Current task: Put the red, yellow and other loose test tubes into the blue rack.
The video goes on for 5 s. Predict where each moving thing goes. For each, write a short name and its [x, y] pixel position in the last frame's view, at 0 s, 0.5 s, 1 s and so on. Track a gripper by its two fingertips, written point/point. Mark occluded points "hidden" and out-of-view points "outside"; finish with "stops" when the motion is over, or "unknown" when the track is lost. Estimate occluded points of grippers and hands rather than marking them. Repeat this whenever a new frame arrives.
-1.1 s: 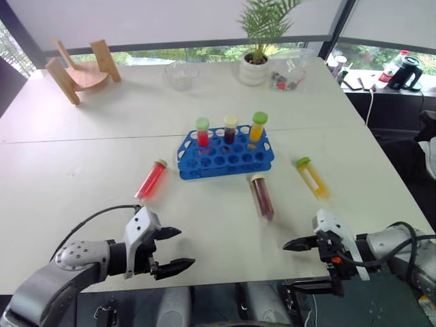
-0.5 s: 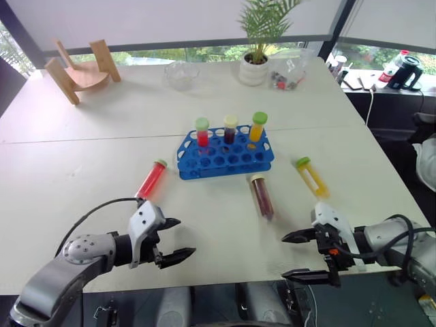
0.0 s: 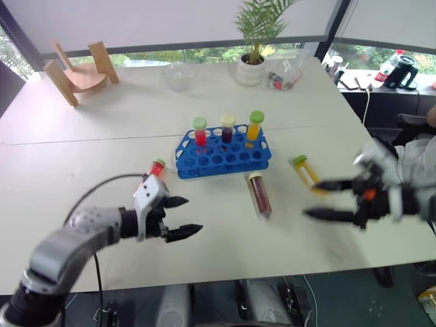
yellow test tube with green cap: [310, 176] [313, 176] [315, 174] [288, 151] [258, 127] [254, 137] [252, 146] [251, 146] [247, 147] [244, 145] [249, 146]
dark brown test tube with cream cap: [260, 195] [260, 196] [258, 196] [246, 196] [245, 196] [245, 196] [245, 196] [244, 195] [242, 196] [243, 196] [245, 188]
red test tube with green cap: [150, 179] hidden hidden [138, 185] [142, 181] [142, 181] [142, 181] [142, 181] [137, 183] [135, 184] [139, 182]
left gripper: [203, 227]/[189, 201] [203, 211]/[192, 180] [206, 206]/[197, 170] [185, 198]/[177, 166] [174, 186]/[164, 157] [176, 185]/[167, 157] [178, 186]/[169, 158] [180, 213]/[175, 178] [195, 224]/[190, 189] [204, 223]/[195, 190] [201, 210]/[192, 179]
right gripper: [304, 212]/[311, 186] [309, 177]/[321, 161] [305, 174]/[314, 168] [277, 152]/[283, 141] [249, 121]/[264, 115] [244, 132]/[264, 123] [238, 142]/[264, 126] [248, 175]/[265, 155] [240, 185]/[247, 176] [234, 196]/[245, 186] [234, 188]/[243, 179]

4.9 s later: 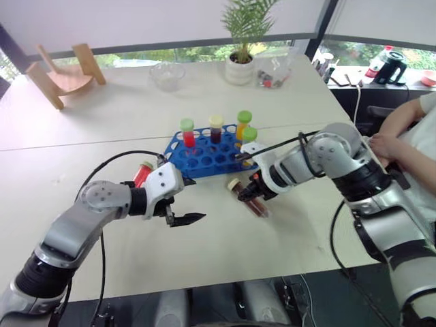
yellow test tube with green cap: [248, 146] [251, 145] hidden [251, 145] [251, 145] [251, 145] [253, 145] [254, 146] [255, 146] [265, 146] [262, 146]
dark brown test tube with cream cap: [249, 198] [228, 147] [217, 135] [221, 138] [221, 144] [222, 149] [223, 149] [225, 150] [226, 150] [236, 149] [234, 149]
red test tube with green cap: [139, 183] [140, 182] [140, 182] [140, 182] [140, 182] [140, 182] [140, 181] [141, 180] [141, 179] [147, 93] [206, 138]
left gripper: [206, 215]/[197, 183] [181, 193]/[171, 166] [173, 187]/[163, 161] [172, 188]/[162, 162] [172, 187]/[163, 162] [172, 187]/[163, 162] [164, 182]/[155, 163] [157, 180]/[149, 167] [151, 178]/[143, 172] [157, 92]/[149, 84] [213, 136]/[205, 128]
right gripper: [238, 198]/[247, 191] [218, 145]/[231, 134] [205, 130]/[221, 123] [212, 135]/[227, 127] [213, 144]/[228, 138] [203, 148]/[228, 130] [208, 173]/[229, 145] [218, 202]/[229, 167] [228, 231]/[228, 189] [251, 207]/[257, 172] [254, 188]/[263, 159]

